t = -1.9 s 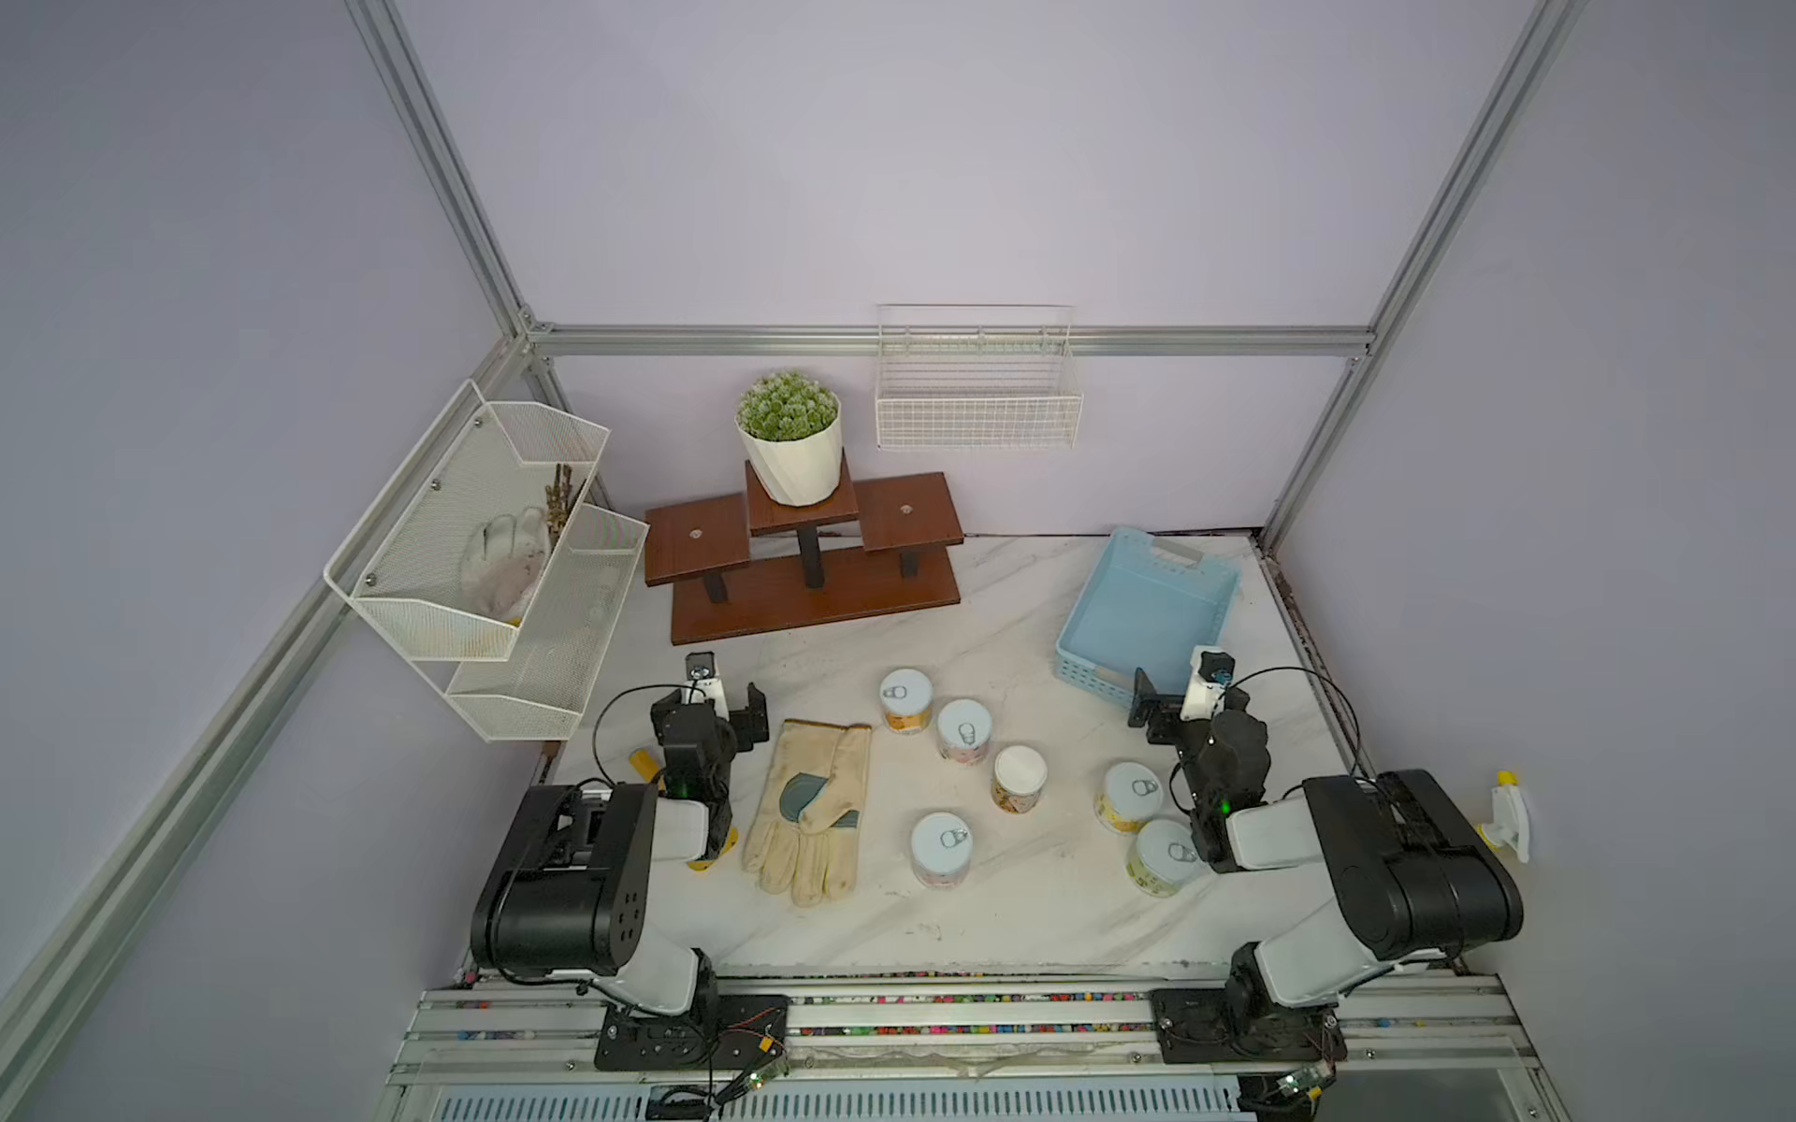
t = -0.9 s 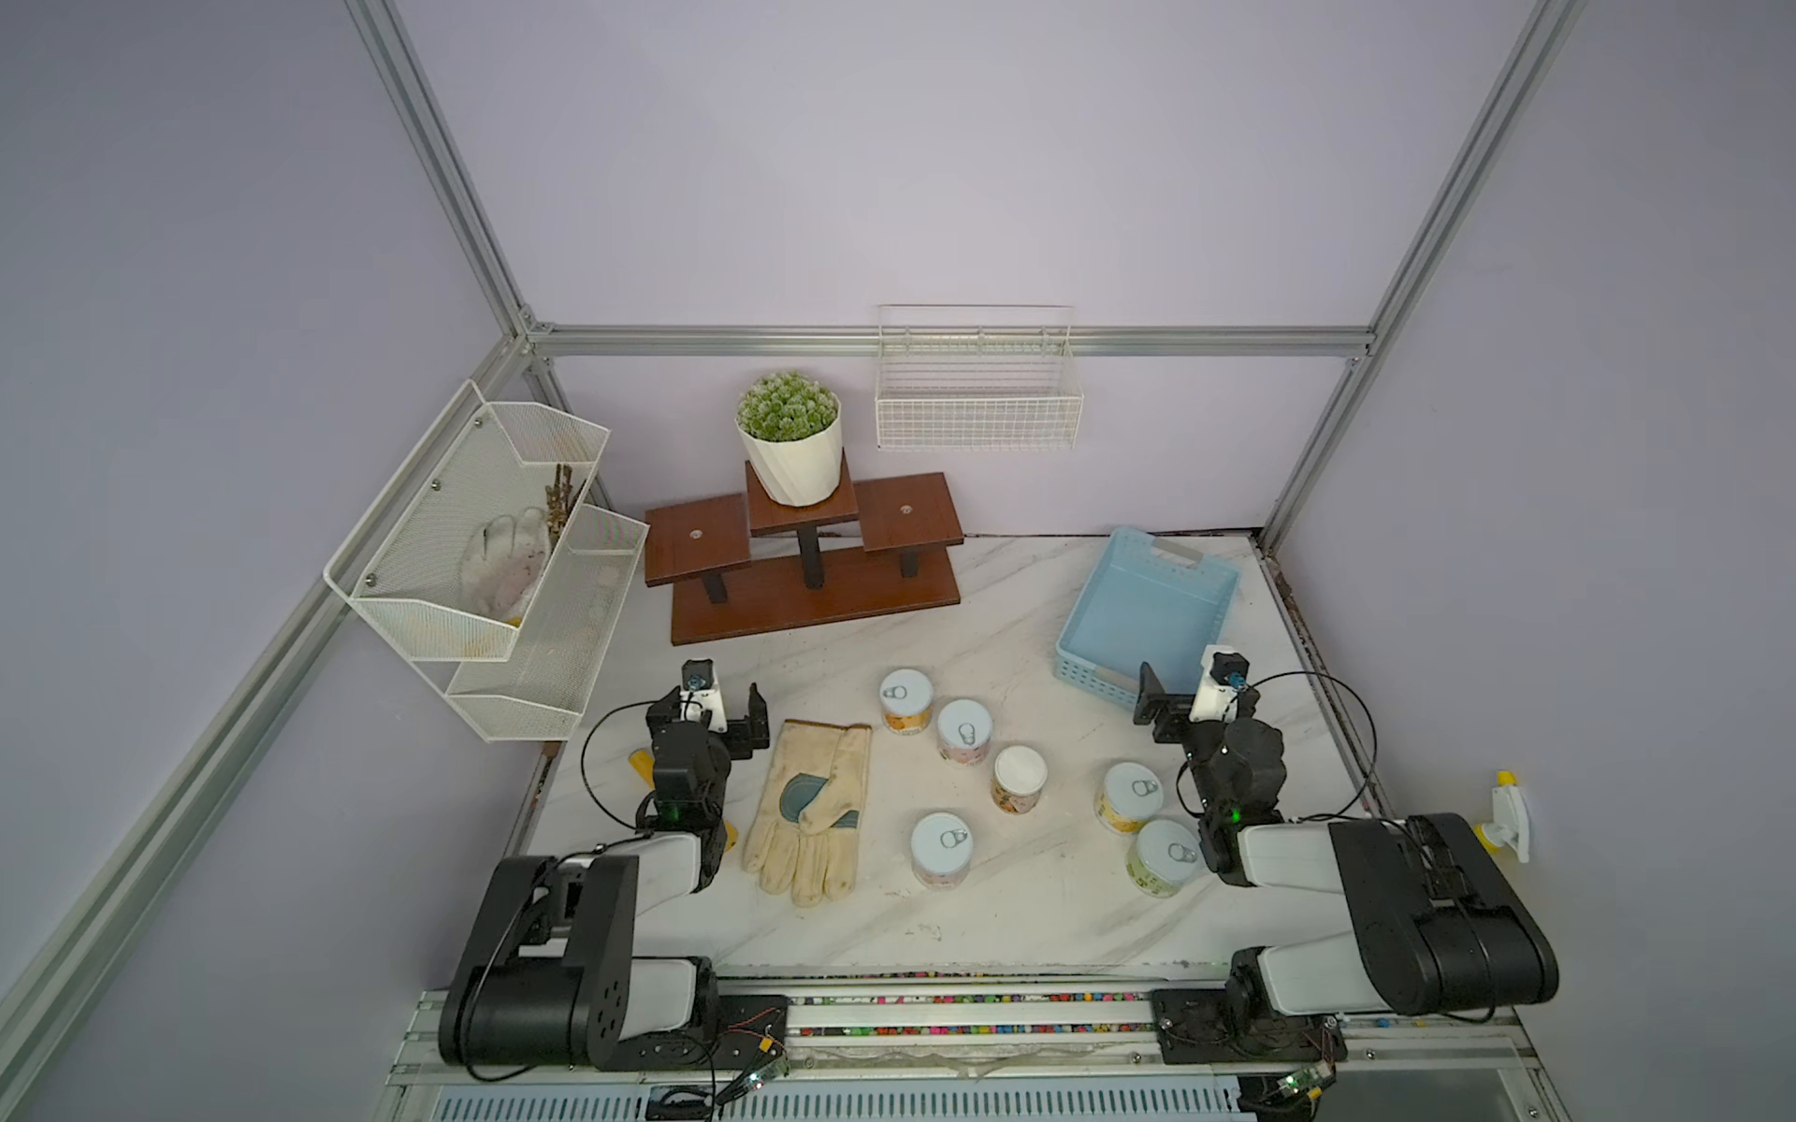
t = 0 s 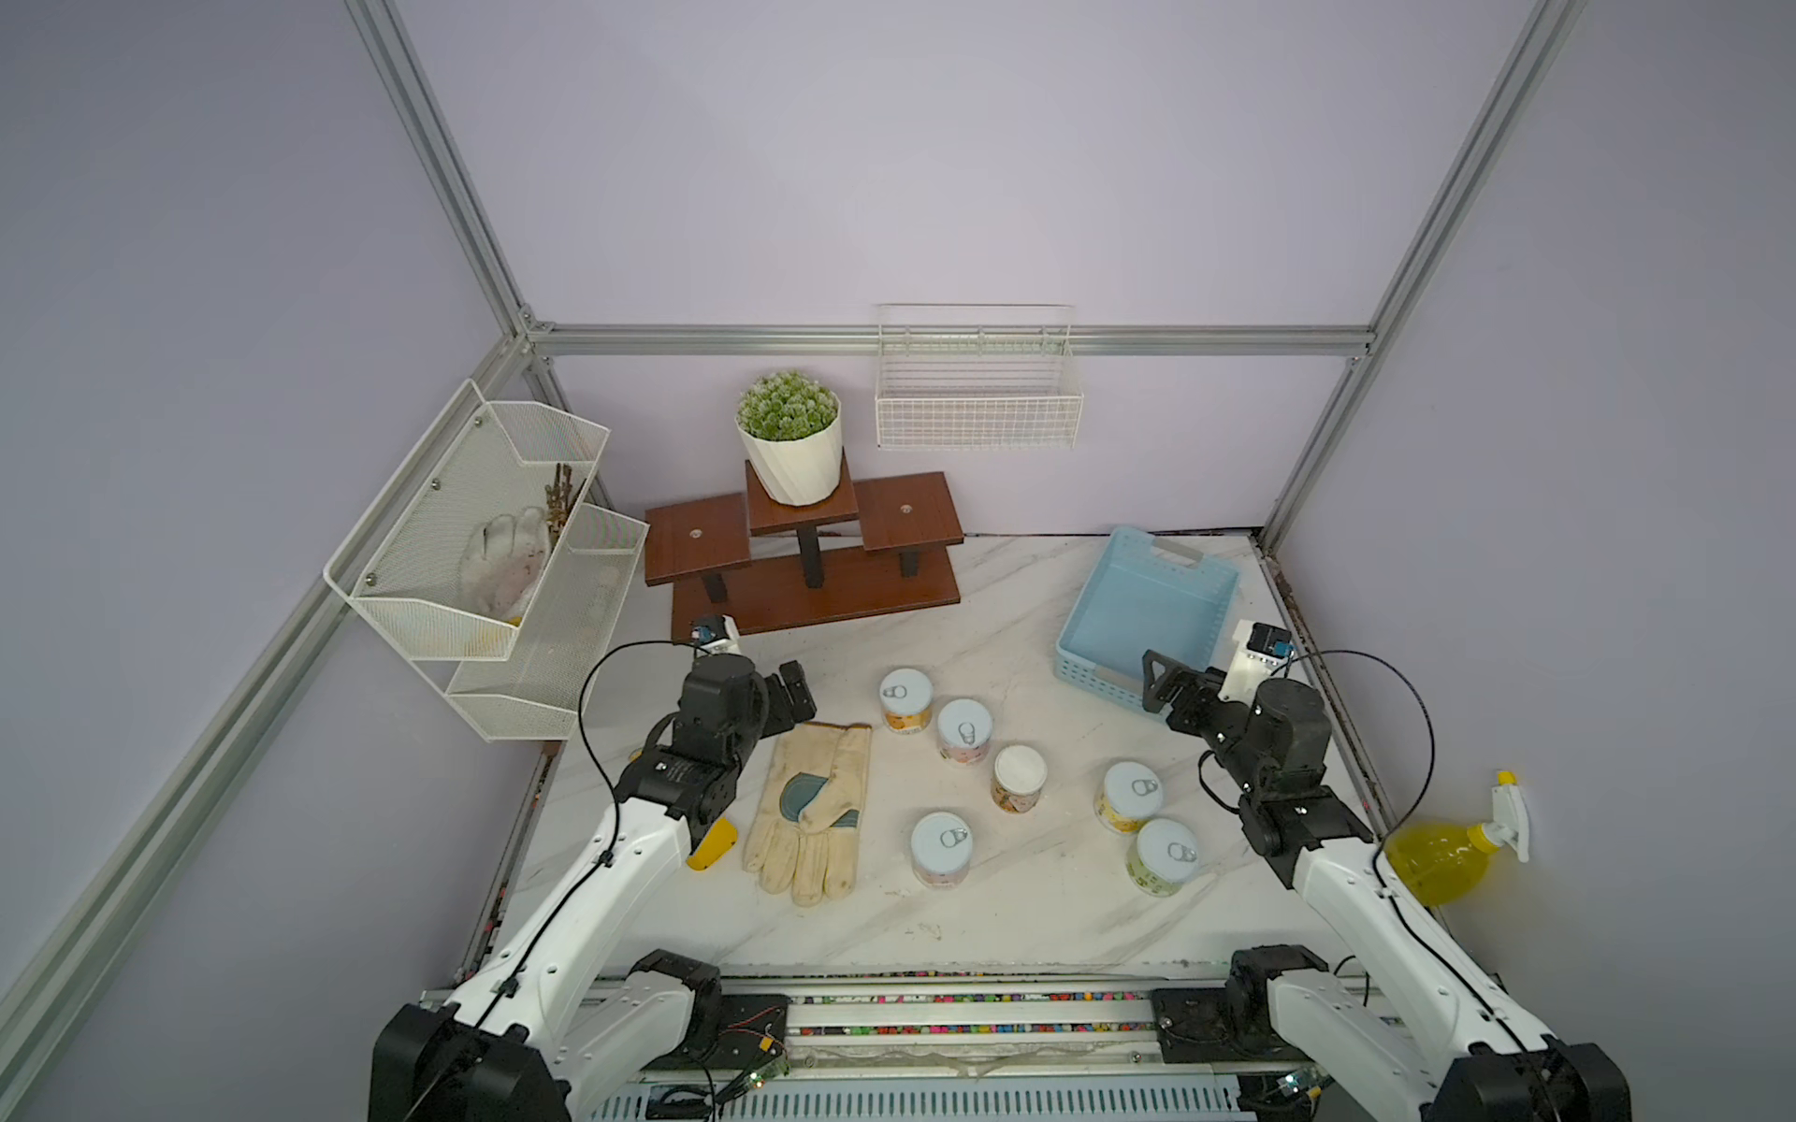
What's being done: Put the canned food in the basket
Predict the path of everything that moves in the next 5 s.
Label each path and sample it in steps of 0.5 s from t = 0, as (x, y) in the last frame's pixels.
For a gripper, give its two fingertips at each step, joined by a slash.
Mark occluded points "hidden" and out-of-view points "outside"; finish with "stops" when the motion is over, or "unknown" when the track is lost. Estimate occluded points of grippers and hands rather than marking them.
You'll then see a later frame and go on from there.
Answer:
light blue plastic basket: (1145, 623) (1145, 623) (1145, 623) (1142, 636) (1138, 649) (1133, 661) (1134, 665) (1137, 665) (1139, 665) (1113, 661) (1074, 653)
robot's left gripper: (732, 693)/(803, 671) (826, 704)/(897, 702) (929, 679)/(997, 694) (940, 683)/(1007, 695) (895, 673)/(959, 667) (894, 675)/(955, 664) (980, 655)/(1042, 651) (1024, 678)/(1087, 671) (1035, 685)/(1097, 677) (1019, 684)/(1081, 675) (964, 690)/(1025, 678)
robot's right gripper: (1144, 656)/(1203, 672) (1075, 669)/(1136, 681) (1132, 643)/(1201, 661) (1095, 666)/(1158, 680) (1063, 706)/(1126, 713) (984, 699)/(1043, 702) (1141, 630)/(1206, 656) (1216, 629)/(1278, 666) (1196, 643)/(1257, 675) (1169, 657)/(1224, 690) (1103, 667)/(1158, 692)

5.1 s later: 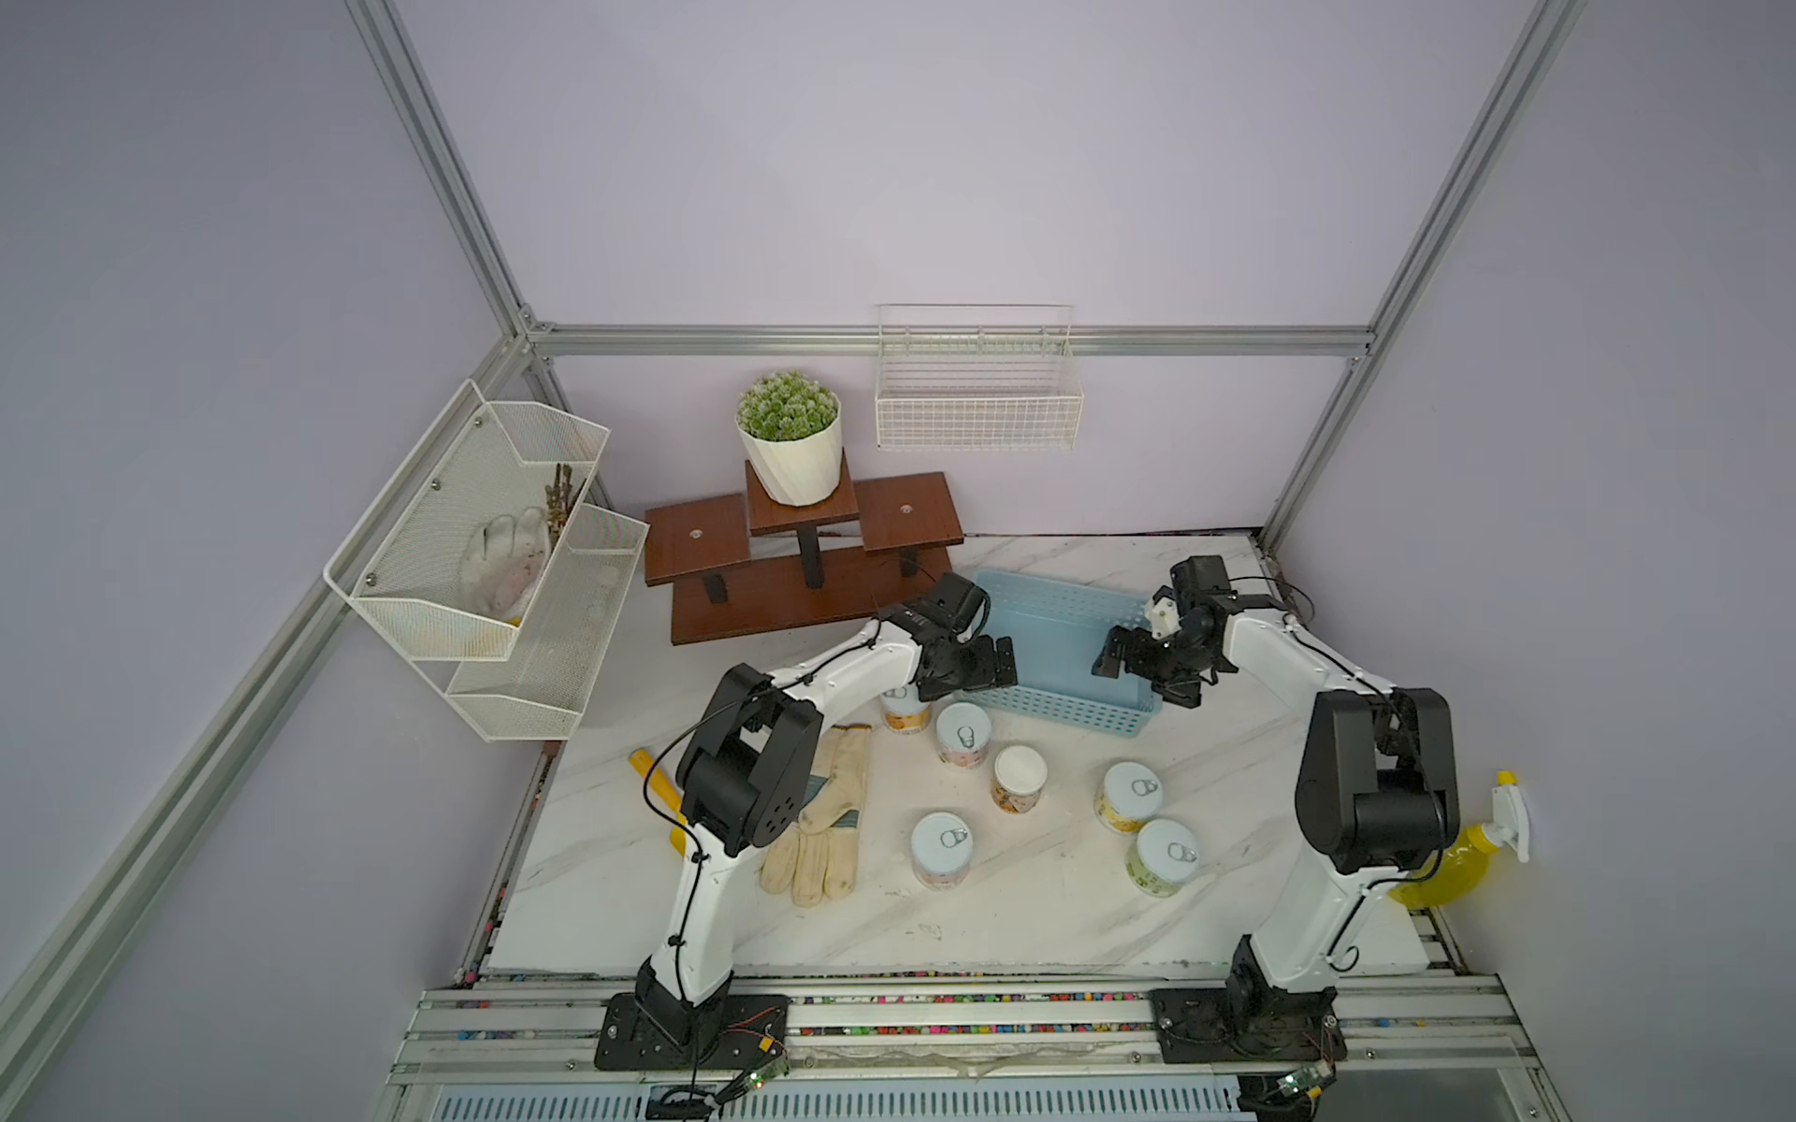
orange-label can: (904, 698) (904, 698) (904, 698) (904, 698) (904, 698) (903, 699) (901, 698) (913, 645) (967, 611) (985, 641) (988, 654)
robot's left gripper: (957, 687)/(1017, 675) (933, 672)/(995, 662) (871, 654)/(942, 658) (869, 692)/(937, 699) (876, 690)/(942, 697) (883, 699)/(935, 705) (878, 698)/(928, 705) (890, 634)/(945, 645) (954, 602)/(1004, 614) (973, 636)/(1020, 650) (965, 645)/(1020, 663)
robot's right gripper: (1093, 669)/(1148, 693) (1101, 660)/(1162, 681) (1096, 647)/(1162, 662) (1066, 702)/(1129, 709) (1068, 730)/(1131, 738) (1069, 731)/(1131, 739) (1077, 735)/(1140, 746) (1072, 726)/(1131, 741) (1099, 710)/(1161, 726) (1118, 698)/(1182, 716) (1123, 701)/(1189, 720)

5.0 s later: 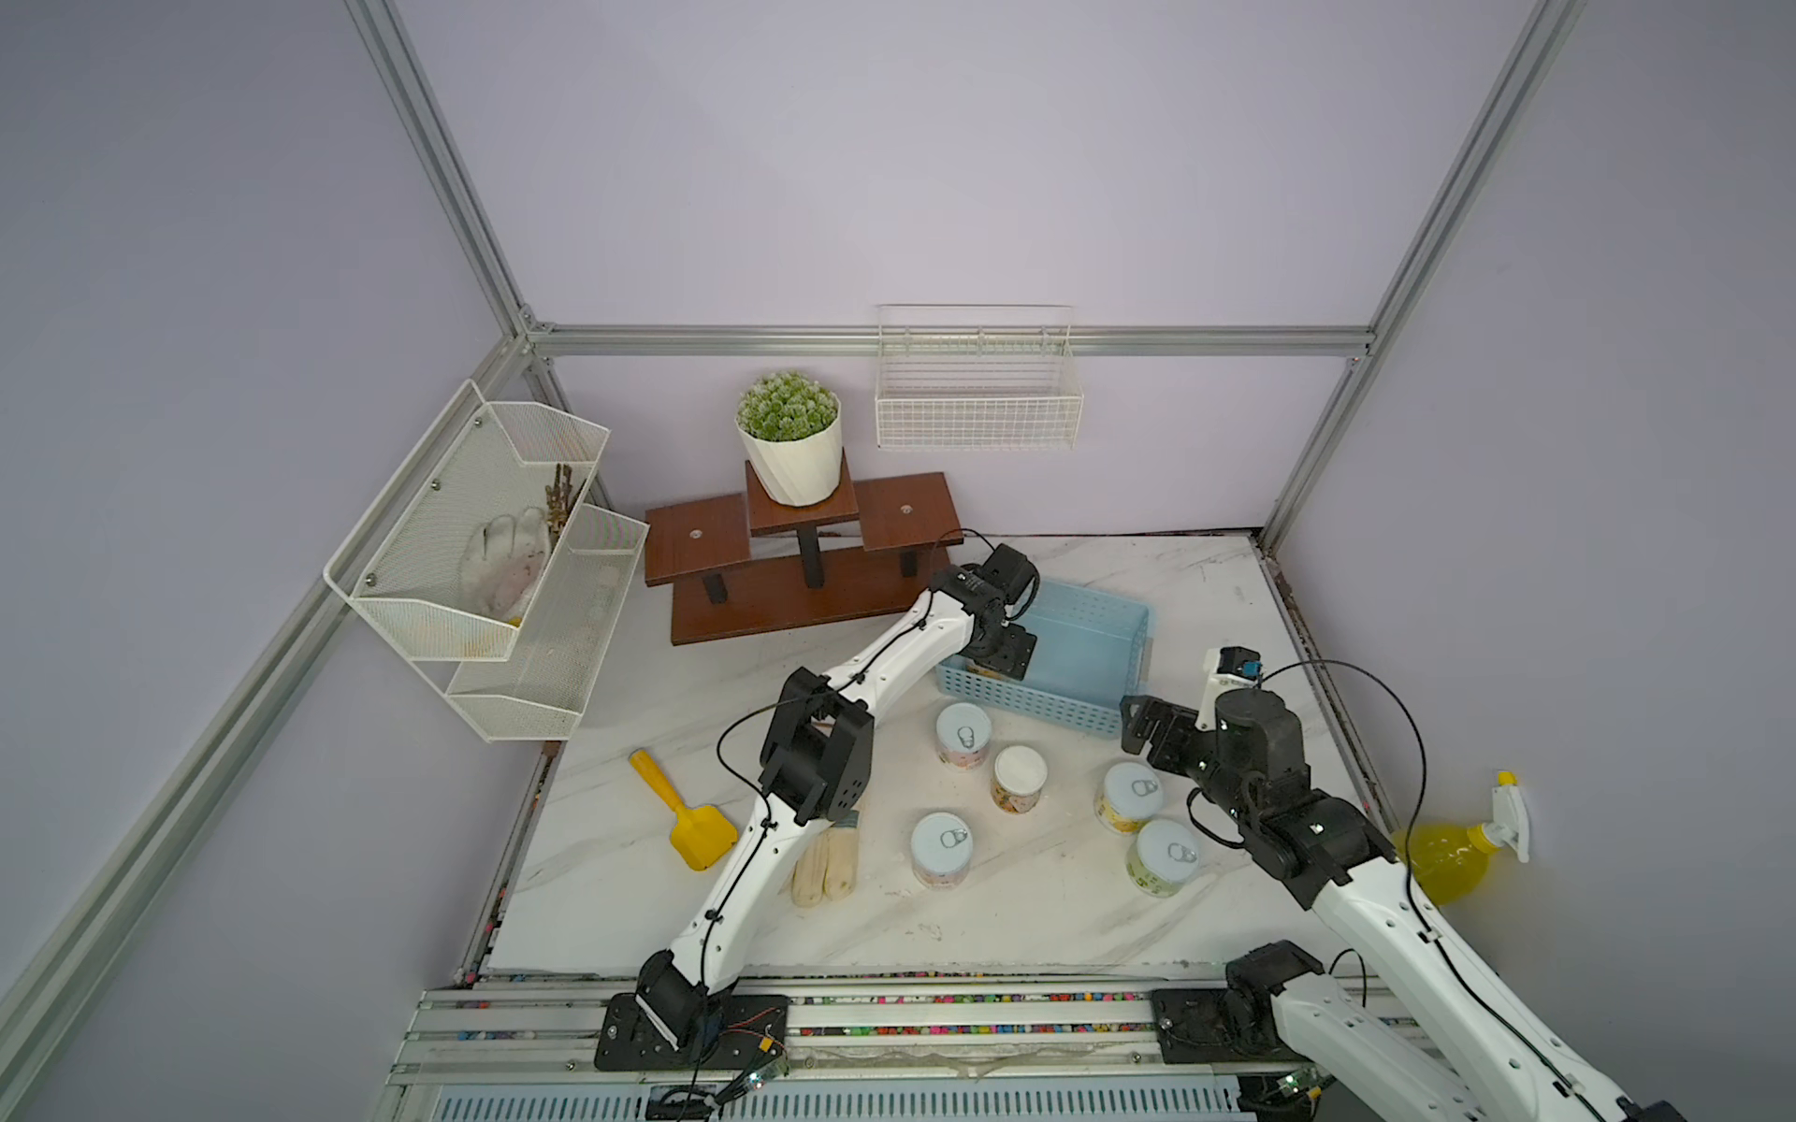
brown can with white lid: (1019, 777) (1019, 777) (1019, 777) (1019, 777) (1019, 777) (1021, 775) (1033, 763) hidden hidden hidden (998, 603)
robot's left gripper: (965, 645)/(1020, 663) (977, 627)/(1038, 645) (928, 580)/(1001, 590) (840, 686)/(912, 686) (827, 736)/(897, 734) (827, 742)/(897, 741) (856, 735)/(930, 750) (885, 738)/(957, 756) (862, 770)/(936, 788) (856, 785)/(931, 806) (855, 786)/(930, 806)
robot's right gripper: (1123, 701)/(1189, 720) (1104, 712)/(1169, 723) (1015, 765)/(1077, 754) (987, 776)/(1052, 759) (994, 787)/(1048, 769) (995, 787)/(1043, 771) (1012, 777)/(1062, 765) (1032, 657)/(1084, 657) (1020, 602)/(1067, 605) (998, 582)/(1043, 584) (977, 605)/(1019, 607)

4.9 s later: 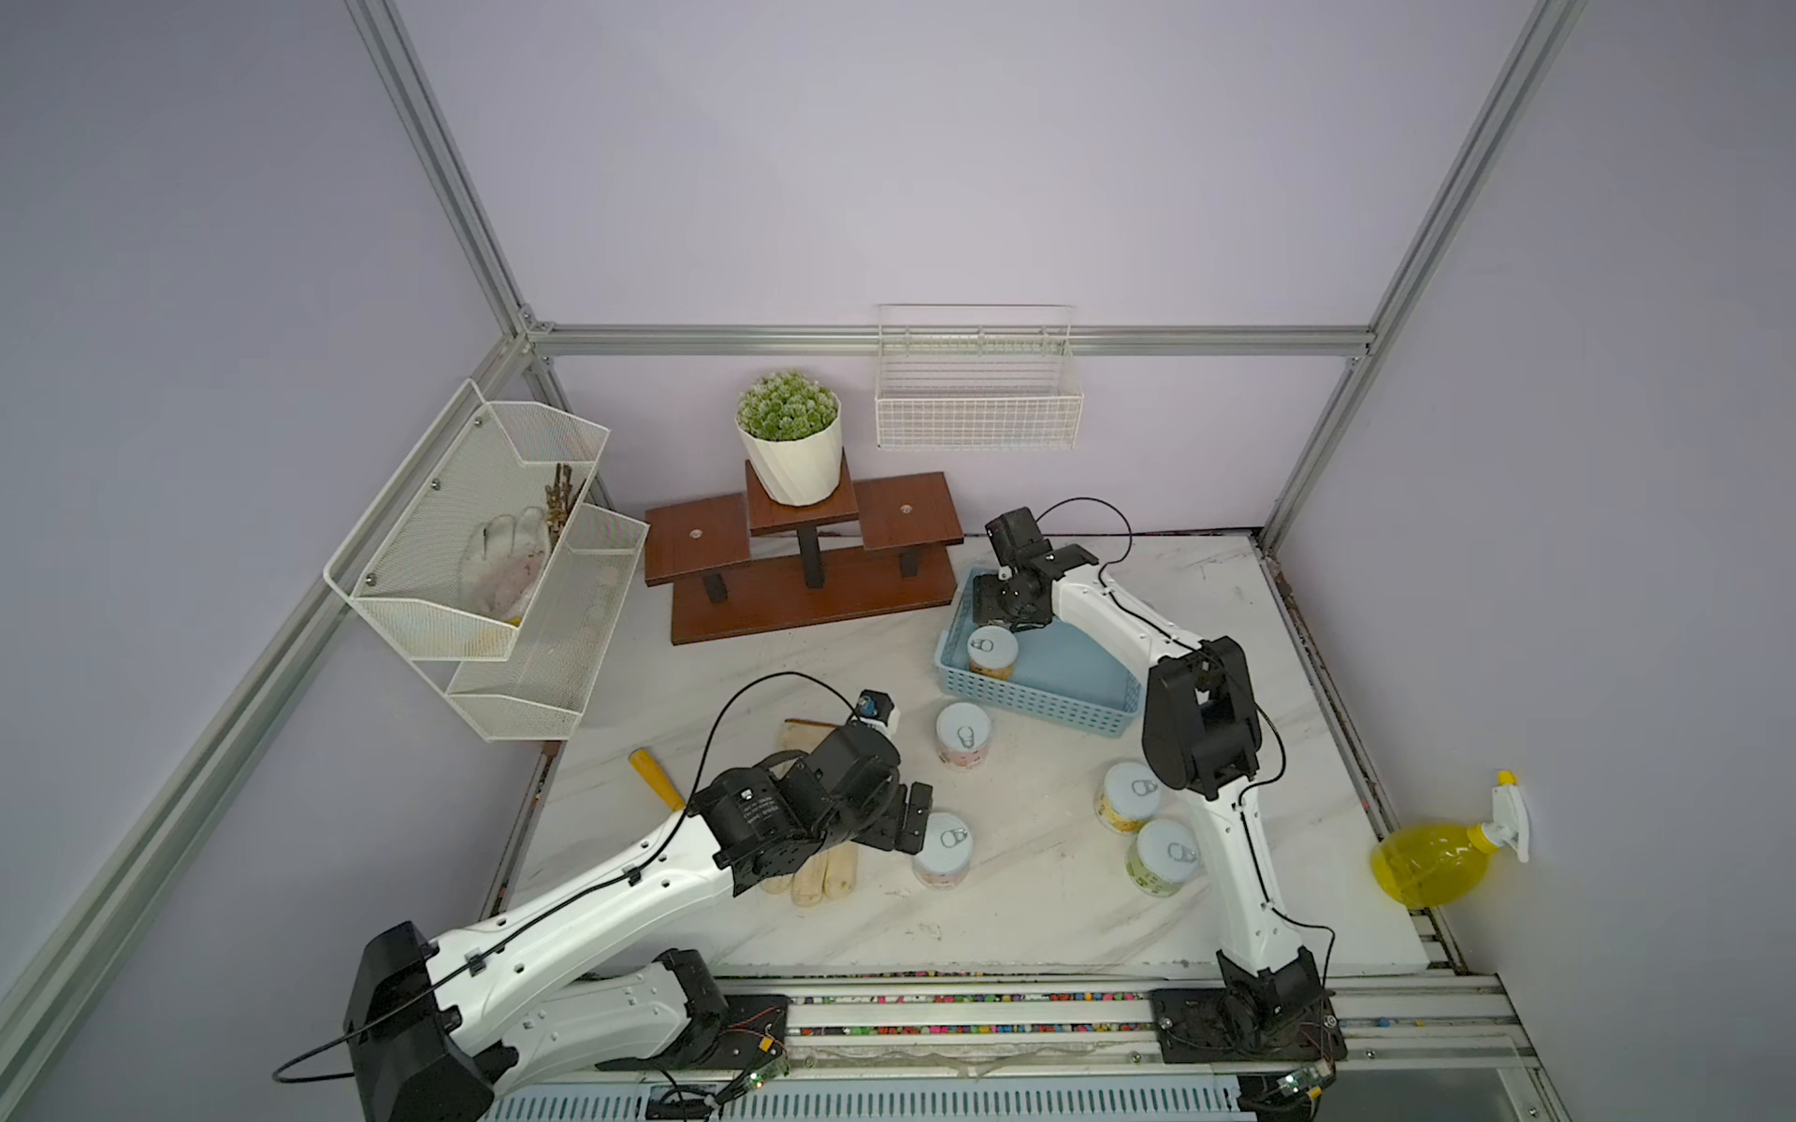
large pink can: (940, 847) (940, 847) (940, 847) (940, 847) (940, 847) (940, 847) (940, 847) (943, 841) (983, 748) (1027, 675) (1038, 657)
robot's left gripper: (856, 786)/(931, 806) (846, 792)/(922, 812) (846, 799)/(921, 820) (877, 789)/(952, 819) (899, 818)/(973, 848) (907, 832)/(980, 860) (914, 837)/(976, 860) (911, 840)/(967, 861) (950, 735)/(1009, 757) (1001, 654)/(1056, 675) (1017, 641)/(1067, 662)
robot's right gripper: (978, 605)/(1020, 607) (972, 601)/(1013, 602) (967, 599)/(1019, 602) (992, 567)/(1055, 572) (1074, 668)/(1142, 680) (1090, 692)/(1157, 708) (1094, 704)/(1160, 721) (1095, 716)/(1160, 735) (1104, 733)/(1165, 754) (1114, 759)/(1175, 783) (1113, 769)/(1172, 792)

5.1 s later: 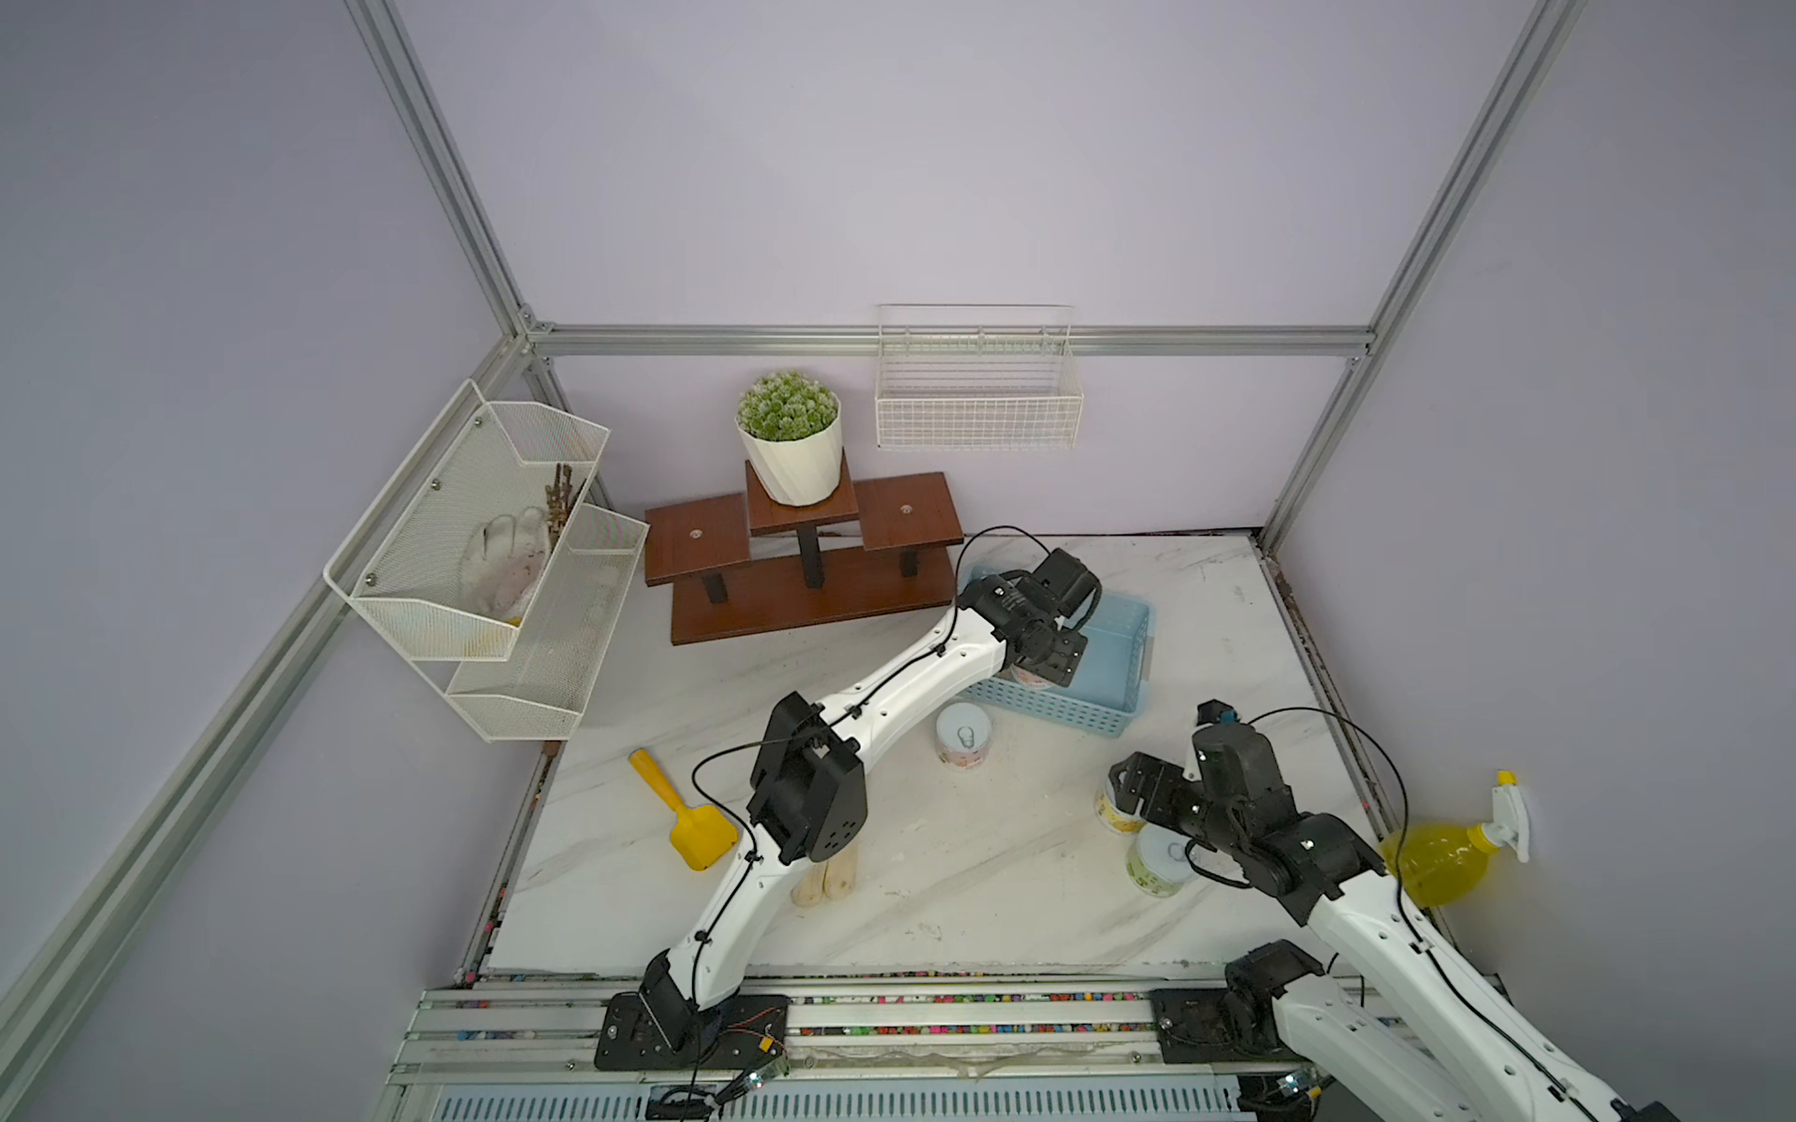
robot's left gripper: (1019, 639)/(1068, 660) (1036, 633)/(1084, 654) (1029, 653)/(1074, 674) (1028, 656)/(1072, 677) (1025, 651)/(1082, 679) (1035, 629)/(1096, 658) (987, 591)/(1060, 615) (850, 663)/(922, 664) (770, 711)/(838, 689) (760, 719)/(824, 690) (762, 734)/(824, 704)
robot's right gripper: (1113, 771)/(1171, 794) (1110, 772)/(1167, 794) (1118, 766)/(1177, 789) (1134, 754)/(1195, 783) (1145, 750)/(1206, 782) (1135, 757)/(1195, 786) (1072, 753)/(1135, 765) (982, 753)/(1049, 750) (938, 748)/(1005, 740) (932, 739)/(999, 730) (929, 740)/(990, 731)

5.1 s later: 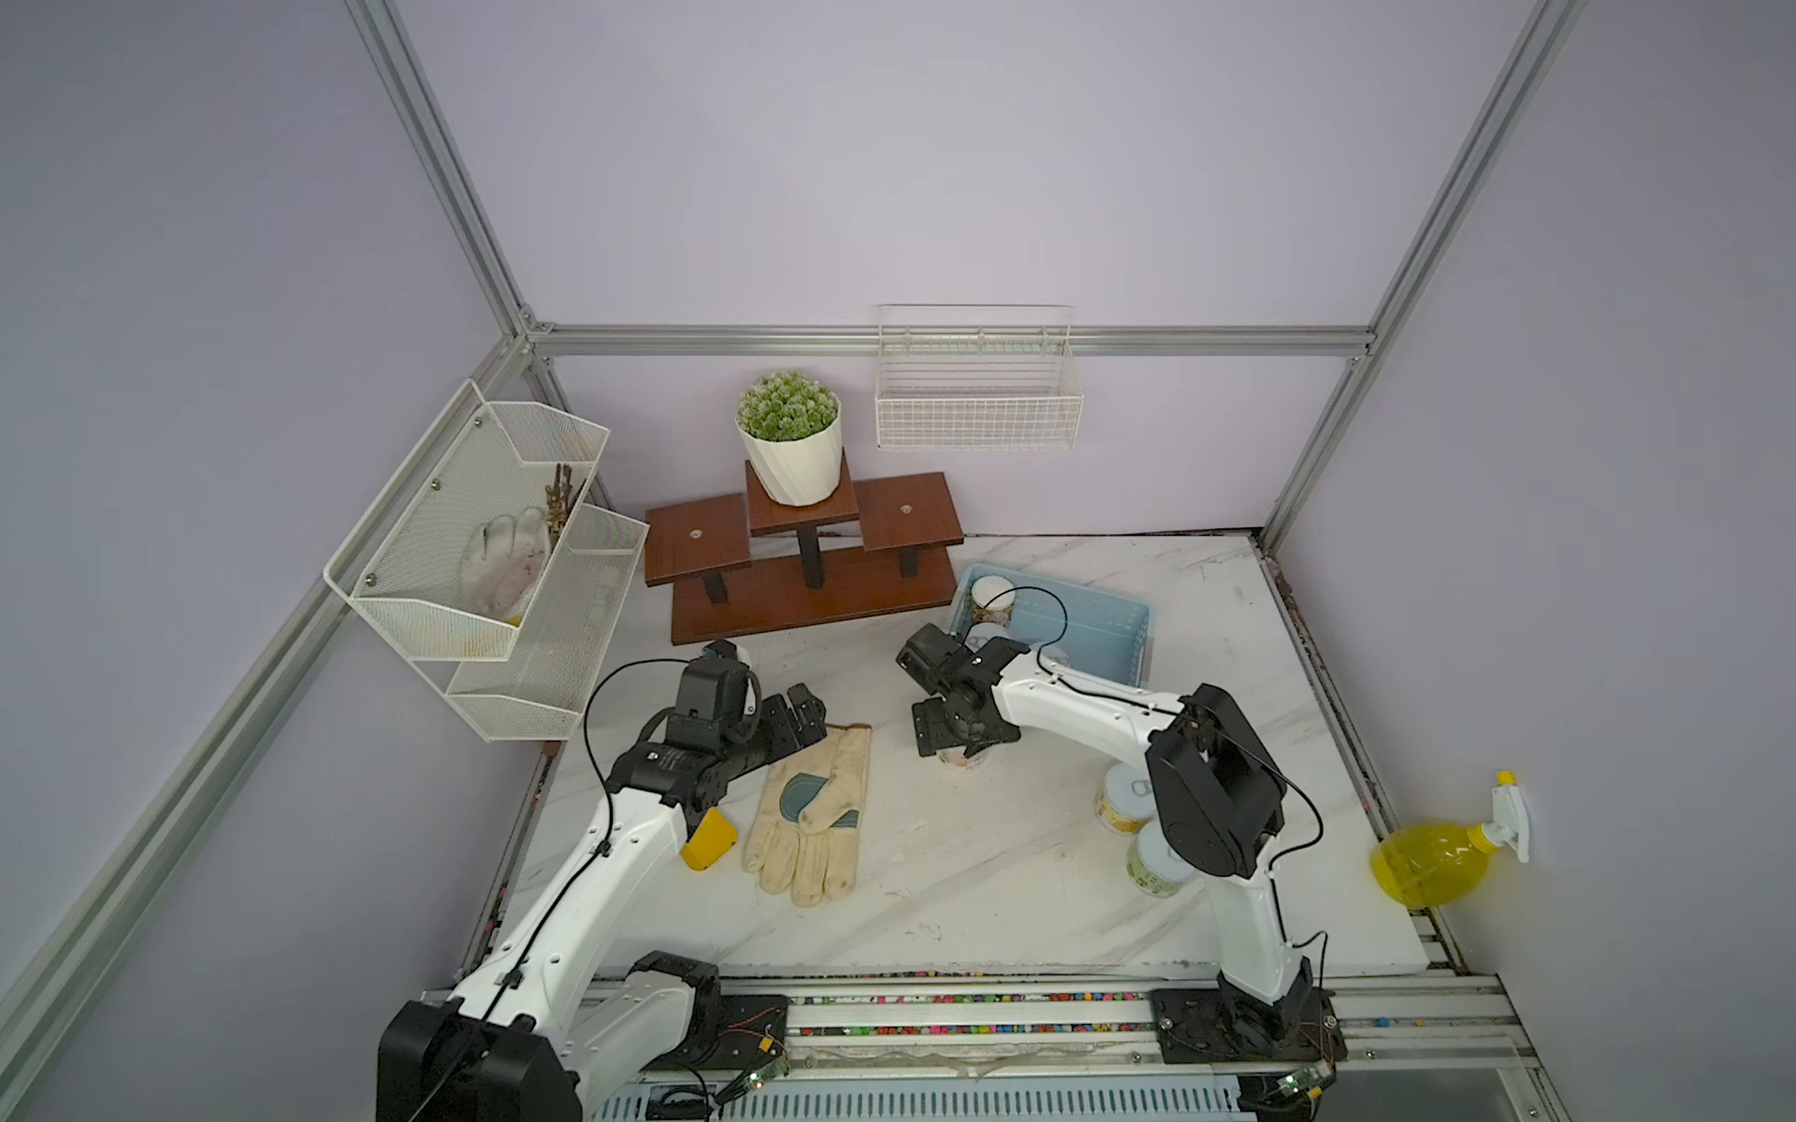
small pink can: (962, 732) (962, 732) (977, 740) (1019, 708) (1057, 641) (1047, 603) (1044, 594) (1036, 600) (1030, 616) stops
robot's left gripper: (761, 737)/(823, 707) (757, 751)/(820, 721) (766, 753)/(830, 727) (835, 744)/(905, 741) (890, 744)/(960, 749) (861, 754)/(930, 752) (825, 745)/(884, 726) (817, 738)/(872, 718) (805, 739)/(859, 717) stops
robot's right gripper: (930, 740)/(989, 730) (932, 738)/(986, 729) (943, 753)/(997, 744) (992, 737)/(1050, 735) (1035, 628)/(1093, 634) (1028, 598)/(1081, 603) (1028, 591)/(1078, 597) (1021, 598)/(1070, 604) stops

